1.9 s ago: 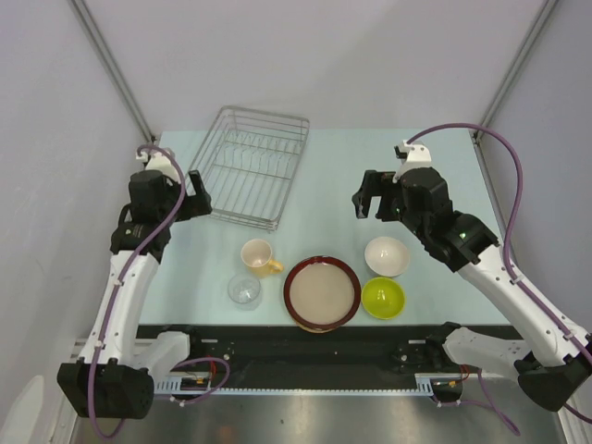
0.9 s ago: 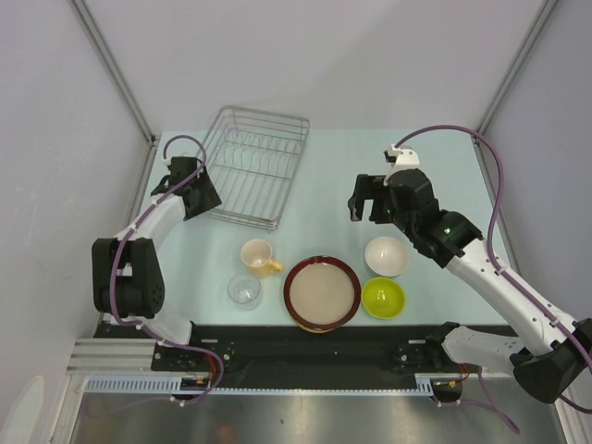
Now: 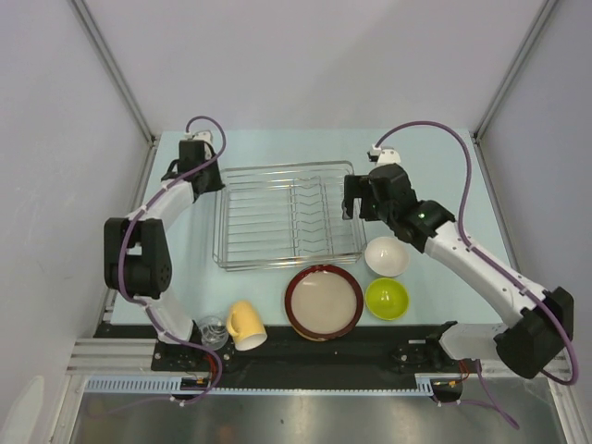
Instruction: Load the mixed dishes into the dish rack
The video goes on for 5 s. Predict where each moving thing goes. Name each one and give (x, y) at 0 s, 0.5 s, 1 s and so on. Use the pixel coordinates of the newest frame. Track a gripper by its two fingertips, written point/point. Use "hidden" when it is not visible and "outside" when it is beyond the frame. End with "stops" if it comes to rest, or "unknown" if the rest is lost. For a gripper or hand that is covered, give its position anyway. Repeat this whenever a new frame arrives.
wire dish rack: (288, 217) (287, 217) (286, 214) (286, 214) (286, 214) (290, 213) (296, 203) (299, 197) stops
robot's left gripper: (218, 183)/(221, 183) (221, 174)/(224, 174) (223, 170)/(227, 169) (219, 172)/(240, 170) (212, 196)/(231, 197) (220, 212)/(229, 213) (231, 186)/(240, 187) (234, 181)/(248, 183) (217, 168)/(244, 172) (211, 185)/(237, 190) (205, 188)/(232, 193)
robot's right gripper: (345, 205)/(378, 203) (365, 202)/(377, 203) (357, 197)/(378, 199) (347, 200)/(363, 201) (349, 210)/(358, 210) (357, 207)/(358, 207) (363, 191)/(364, 191) (360, 188)/(384, 193) (388, 184)/(415, 192) (396, 246)/(419, 256) (395, 268)/(412, 275)

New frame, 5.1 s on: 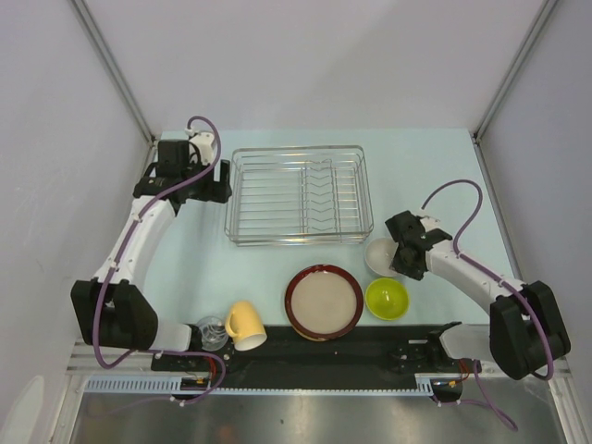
white bowl: (387, 256) (390, 249) (384, 189) (343, 158) (342, 154) (345, 158) (352, 168) (349, 178) stops
robot's left gripper: (204, 187)/(230, 192) (205, 195)/(231, 199) (206, 199)/(232, 203) (203, 201)/(229, 205) (200, 203)/(226, 206) (200, 204)/(226, 208) (199, 204)/(225, 207) stops
robot's right gripper: (400, 271)/(410, 275) (416, 262)/(416, 262) (413, 183)/(413, 183) (365, 154)/(365, 154) (368, 132)/(368, 132) (357, 147)/(357, 147) (361, 158)/(361, 158) (353, 167)/(353, 167) (347, 171)/(357, 159) (351, 156)/(378, 146) (432, 80)/(491, 101)

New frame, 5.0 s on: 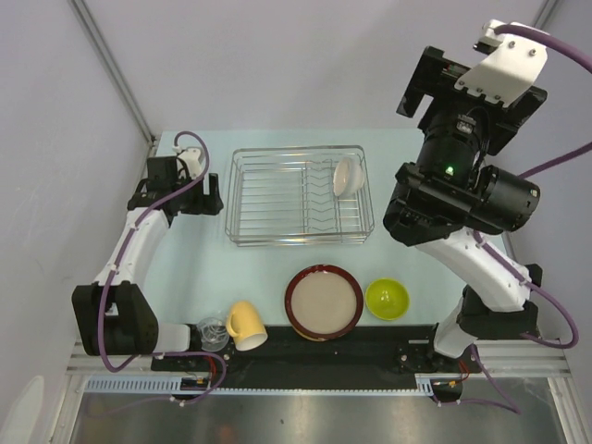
lime green bowl: (387, 299) (387, 299) (387, 299) (387, 297) (387, 290) (377, 276) hidden (345, 198) (348, 210) hidden (352, 216)
robot's right gripper: (432, 76)/(491, 98) (396, 125)/(434, 133) (394, 256)/(426, 268) (395, 298)/(422, 310) (404, 303)/(405, 304) (383, 254)/(383, 254) (388, 166)/(388, 166) (371, 188)/(371, 188) (370, 199)/(370, 199) (359, 210)/(362, 208) (348, 203)/(365, 195)

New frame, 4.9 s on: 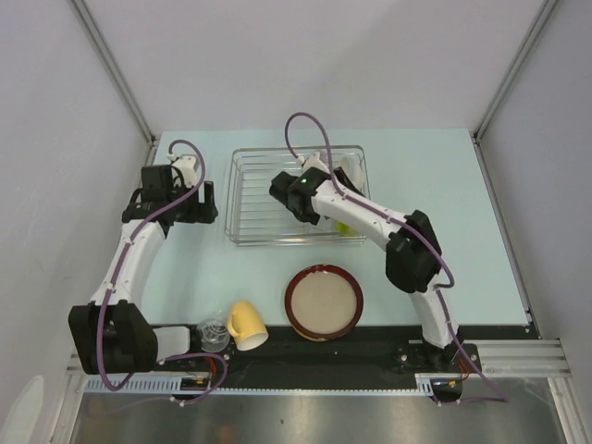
red-rimmed plate: (324, 302) (324, 302) (324, 302) (323, 302) (321, 302) (322, 302) (326, 302) (325, 302) (325, 298) (329, 287) (325, 261)
robot's left gripper: (189, 210)/(216, 212) (203, 216)/(225, 229) (247, 240)/(260, 263) (265, 263)/(270, 288) (274, 264)/(279, 288) (276, 262)/(281, 287) (280, 267)/(285, 290) (280, 266)/(284, 290) (281, 257)/(286, 282) (279, 239)/(289, 263) (256, 208)/(272, 229)
robot's right gripper: (348, 204)/(364, 196) (370, 257)/(393, 257) (358, 305)/(373, 307) (351, 303)/(361, 305) (351, 304)/(359, 306) (355, 309)/(363, 311) (354, 306)/(362, 309) (358, 310)/(359, 310) (357, 306)/(357, 306) (365, 291)/(365, 291) (357, 278)/(357, 278)

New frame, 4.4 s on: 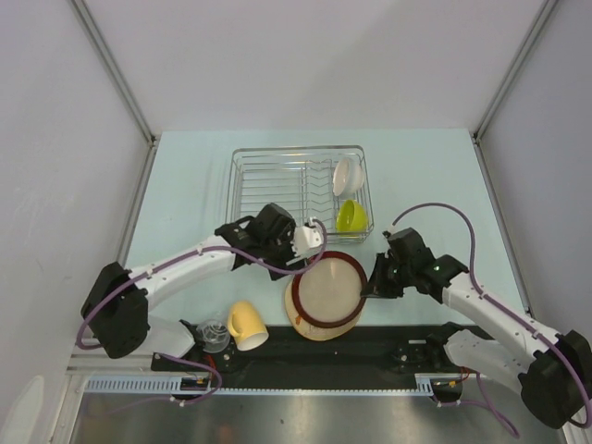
red-rimmed plate: (329, 290) (326, 264) (322, 238) (321, 190) (320, 161) (312, 155) (315, 155) (316, 157) (315, 160) (314, 168) (314, 170)
robot's left gripper: (281, 245)/(290, 270) (259, 208)/(274, 230) (245, 204)/(263, 222) (239, 203)/(257, 221) (233, 207)/(251, 223) (232, 210)/(250, 225) stops
robot's right gripper: (363, 294)/(363, 294) (357, 282)/(357, 282) (353, 237)/(353, 237) (351, 173)/(351, 173) (336, 146)/(336, 146) (321, 141)/(321, 141) (327, 144)/(327, 144) (330, 143)/(330, 143) (329, 146)/(329, 146) (328, 155)/(328, 155) (329, 155)/(331, 151)

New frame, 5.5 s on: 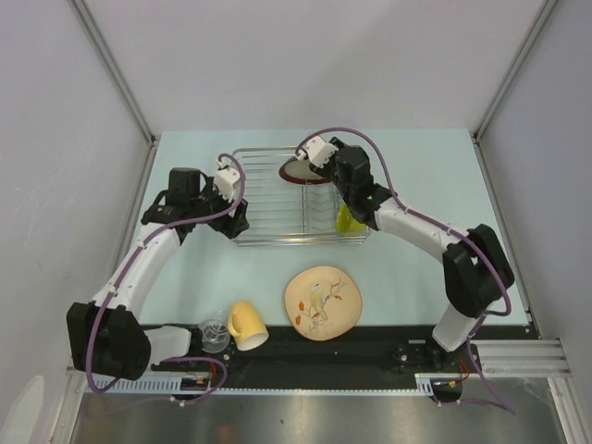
beige plate with bird pattern: (323, 303) (323, 303) (323, 303) (323, 303) (323, 303) (326, 303) (326, 301) (322, 288) (315, 266) (292, 274) (299, 308)
robot's left gripper: (230, 211)/(248, 225) (234, 208)/(252, 226) (262, 238)/(270, 263) (267, 255)/(270, 282) (278, 267)/(279, 293) (286, 271)/(287, 296) (285, 274)/(285, 299) (286, 220)/(294, 247) (213, 196)/(233, 217) (207, 201)/(227, 218) (214, 215)/(232, 230)
robot's right gripper: (332, 158)/(343, 146) (352, 188)/(372, 179) (355, 283)/(372, 284) (353, 298)/(366, 304) (352, 298)/(364, 304) (349, 300)/(359, 306) (353, 303)/(356, 305) (356, 281)/(358, 282) (341, 250)/(344, 249) (320, 164)/(320, 164) (333, 206)/(333, 206)

